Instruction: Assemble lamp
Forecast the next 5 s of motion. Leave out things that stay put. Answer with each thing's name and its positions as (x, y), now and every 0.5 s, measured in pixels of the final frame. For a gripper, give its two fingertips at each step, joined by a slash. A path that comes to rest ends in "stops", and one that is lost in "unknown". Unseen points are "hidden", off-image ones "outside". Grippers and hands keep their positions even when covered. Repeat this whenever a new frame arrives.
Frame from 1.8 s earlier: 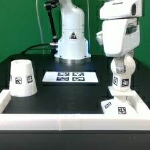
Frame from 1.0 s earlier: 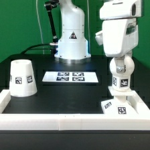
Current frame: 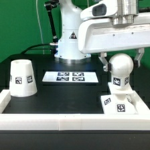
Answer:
white lamp bulb: (121, 71) (119, 70) (120, 71) (124, 72) (121, 75) (123, 75) stops
white lamp base: (119, 101) (119, 101) (122, 105) (122, 105) (119, 107) (119, 107) (120, 107) stops
gripper: (111, 70)/(133, 67) (107, 70)/(131, 68) (109, 70)/(132, 69) (115, 70)/(133, 70) (112, 70)/(138, 70) (112, 72)/(141, 68) (112, 73)/(136, 68) (120, 74)/(133, 69) (124, 75)/(124, 71) (127, 76)/(121, 72) (126, 76)/(121, 73)

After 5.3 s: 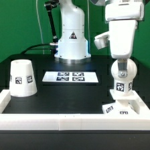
white lamp bulb: (124, 76) (124, 75) (125, 75) (123, 74) (123, 74) (122, 75) (120, 75) (121, 76) (122, 76) (123, 76) (124, 76)
white lamp base: (121, 107) (121, 106) (121, 105) (121, 104) (122, 106) (122, 107) (121, 107) (120, 107) (119, 107) (120, 107) (121, 107)
gripper: (123, 76)/(124, 73) (118, 76)/(130, 73) (115, 75)/(134, 73) (111, 74)/(135, 73) (111, 76)/(136, 74) (112, 77)/(133, 74) (114, 77)/(129, 75) (111, 78)/(133, 75) (110, 78)/(140, 74) (110, 78)/(139, 74) (115, 77)/(137, 75)

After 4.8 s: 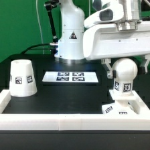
white lamp bulb: (124, 76) (124, 76) (124, 76) (124, 76) (126, 74) (123, 74) (122, 74) stops
white lamp base: (121, 107) (121, 107) (121, 107) (121, 107) (121, 105) (119, 103) (119, 105) stops
gripper: (115, 77)/(140, 74) (119, 77)/(133, 75) (126, 77)/(131, 74) (125, 77)/(131, 74) (122, 75)/(137, 74) (115, 74)/(136, 73) (116, 75)/(139, 73) (113, 72)/(140, 71) (105, 51)/(131, 51) (61, 53)/(88, 53) (61, 62)/(87, 61)

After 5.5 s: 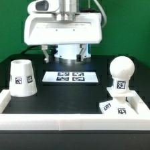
white lamp shade: (23, 79) (23, 79) (23, 79) (23, 79) (23, 79) (24, 79) (25, 77) (30, 75) (40, 70) (53, 64) (68, 55)
gripper: (49, 63)/(74, 62) (38, 60)/(62, 58) (34, 58)/(56, 57) (25, 58)/(48, 57) (24, 65)/(46, 63) (27, 68)/(43, 66) (34, 67)/(36, 67) (35, 67)/(36, 67) (57, 57)/(59, 57) (67, 51)/(68, 50) (78, 43)/(80, 43)

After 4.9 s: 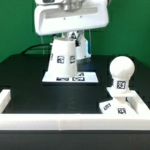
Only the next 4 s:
white lamp shade: (63, 58) (87, 42) (92, 39) (111, 33) (123, 39) (124, 53) (120, 67) (118, 77) (118, 77)
gripper: (74, 46)/(75, 46) (98, 30)/(100, 29) (103, 26)/(105, 25) (119, 15)/(121, 15) (138, 23)/(140, 23) (138, 40)/(139, 40) (132, 50)/(134, 50) (125, 53)/(134, 51) (114, 46)/(140, 41)

